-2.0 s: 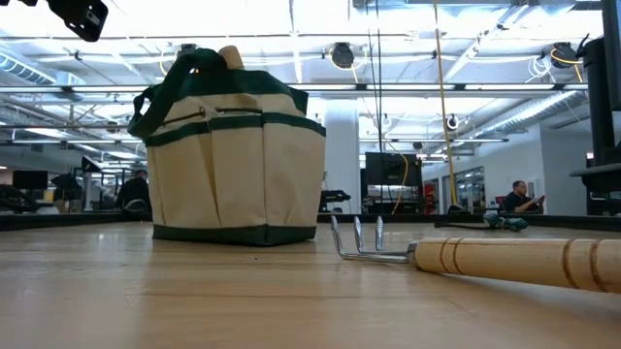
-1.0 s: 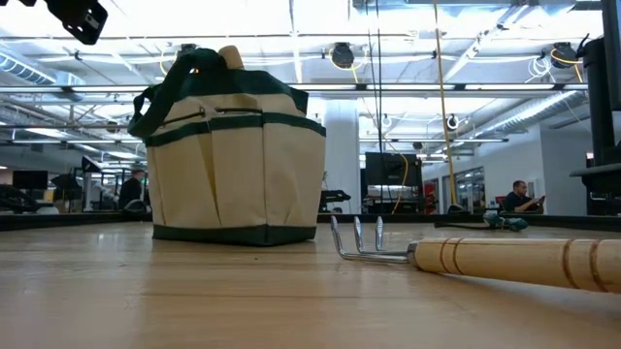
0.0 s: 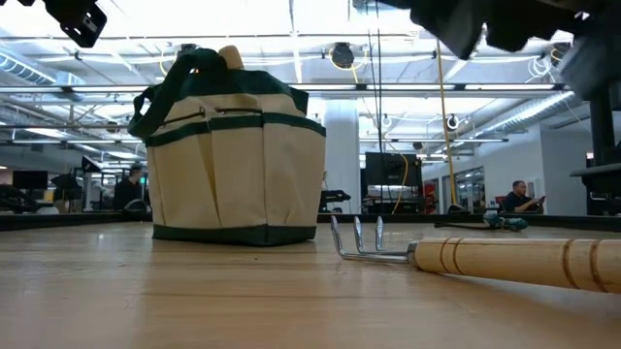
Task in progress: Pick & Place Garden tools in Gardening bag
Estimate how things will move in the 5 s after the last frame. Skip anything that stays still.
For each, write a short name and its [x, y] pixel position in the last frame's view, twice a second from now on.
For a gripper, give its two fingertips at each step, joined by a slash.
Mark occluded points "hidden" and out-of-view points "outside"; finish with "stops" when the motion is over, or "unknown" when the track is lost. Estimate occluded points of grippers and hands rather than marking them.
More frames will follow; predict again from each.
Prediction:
wooden-handled hand rake: [480, 258] [480, 258] [480, 258] [481, 260] [482, 262] [490, 269] [476, 160] [456, 47] hidden hidden hidden
robot's right gripper: [614, 85]/[484, 51] outside/[518, 113] outside/[519, 137] [557, 262]/[434, 233] outside/[448, 325] outside/[480, 343] [498, 253]/[468, 251] outside outside outside outside

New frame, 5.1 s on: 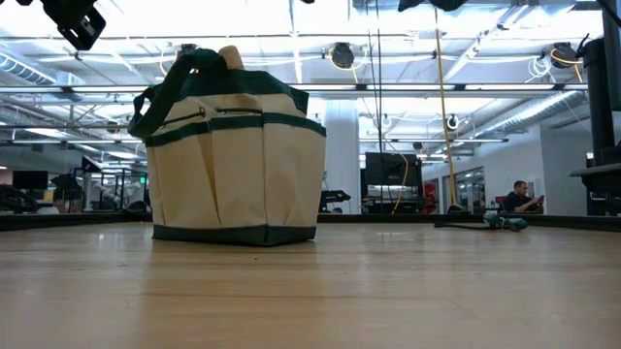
wooden-handled hand rake: hidden [274, 4] [213, 36] [206, 49] [199, 68] [200, 76] [201, 85] [204, 79] [204, 76] [207, 83] [209, 87]
robot's left gripper: outside outside outside outside outside outside outside outside [84, 0]/outside outside outside
robot's right gripper: outside outside outside/[193, 4] [185, 27]/[190, 34] [176, 45]/[182, 51] [175, 66]/[181, 72] [183, 83]/[188, 88] [182, 79]/[188, 83] [186, 61]/[191, 66] [190, 75]/[196, 79] [189, 74]/[197, 80]

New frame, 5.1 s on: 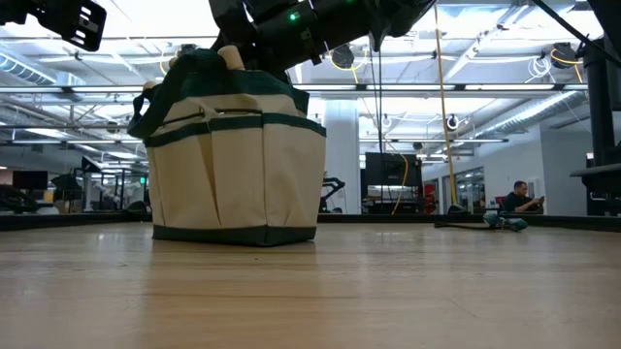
robot's left gripper: outside outside outside outside outside outside [58, 8]/outside [52, 5]/outside [52, 5]/outside [51, 10]/outside [51, 10]/outside
robot's right gripper: [190, 75]/[197, 82] [191, 80]/[200, 88] [186, 71]/[200, 83] [182, 40]/[197, 53] [215, 33]/[227, 43] [313, 102]/[320, 105] [386, 160]/[394, 157] [442, 170]/[444, 165] [448, 162]/[438, 156] [441, 161]/[428, 155] [490, 183]/[470, 181]

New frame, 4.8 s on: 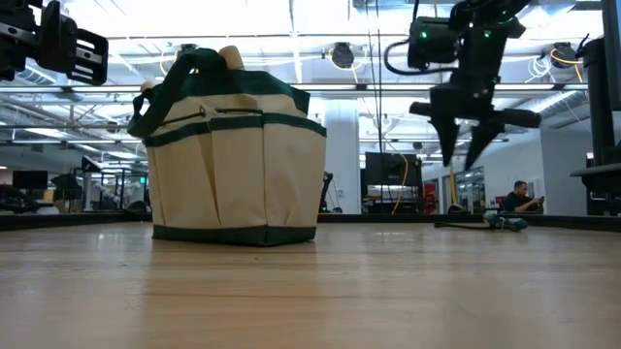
green pruning shears: [500, 223] [500, 223] [500, 223] [500, 223] [500, 223] [502, 224] [487, 215] [446, 178] [407, 118] [369, 58] hidden
robot's right gripper: [463, 169]/[446, 165] [496, 202]/[476, 198] [500, 218]/[480, 215] [502, 229]/[481, 226] [527, 246]/[508, 244] [527, 246]/[519, 246] [492, 230]/[486, 229] [428, 192]/[424, 192] [401, 122]/[397, 127] outside/[378, 0] outside

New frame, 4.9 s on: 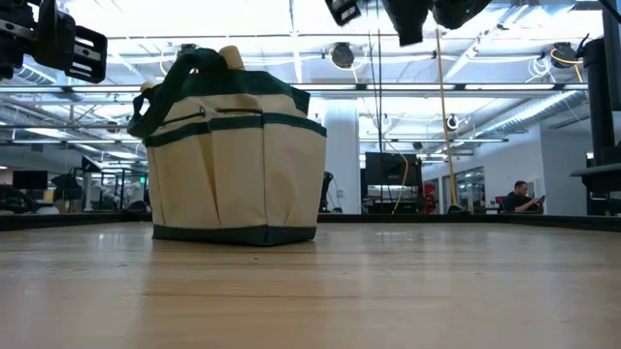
green pruning shears: hidden hidden hidden [271, 24] [272, 21] [266, 28] [255, 41] [243, 55] hidden hidden hidden
robot's right gripper: outside outside outside outside outside/[276, 2] [258, 16]/[261, 22] [236, 50]/[240, 54] [238, 78]/[241, 83] [242, 83]/[245, 87] [234, 74]/[239, 81] [229, 64]/[236, 77]

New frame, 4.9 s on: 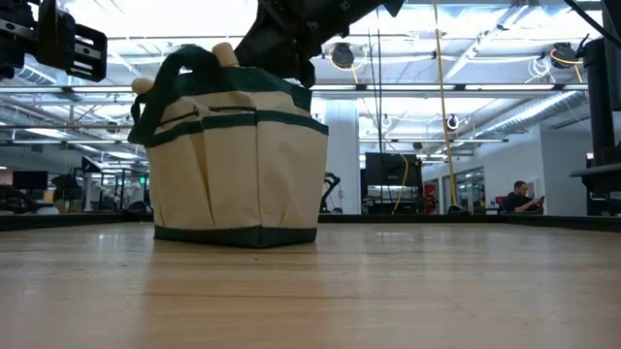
robot's left gripper: [46, 2]/outside [43, 1]/outside outside [83, 28]/outside [106, 43]/[52, 14] [103, 37]/[48, 8] [83, 11]/outside [120, 41]/[79, 17] [136, 63]/[105, 43] [134, 84]/[103, 66] [135, 84]/[103, 67]
robot's right gripper: [229, 64]/[236, 77] [219, 22]/[223, 33] [259, 49]/[259, 49] [346, 50]/[345, 50] [399, 66]/[399, 66] [423, 62]/[423, 62] [444, 60]/[444, 60] [449, 83]/[449, 83] [451, 113]/[451, 113] stops

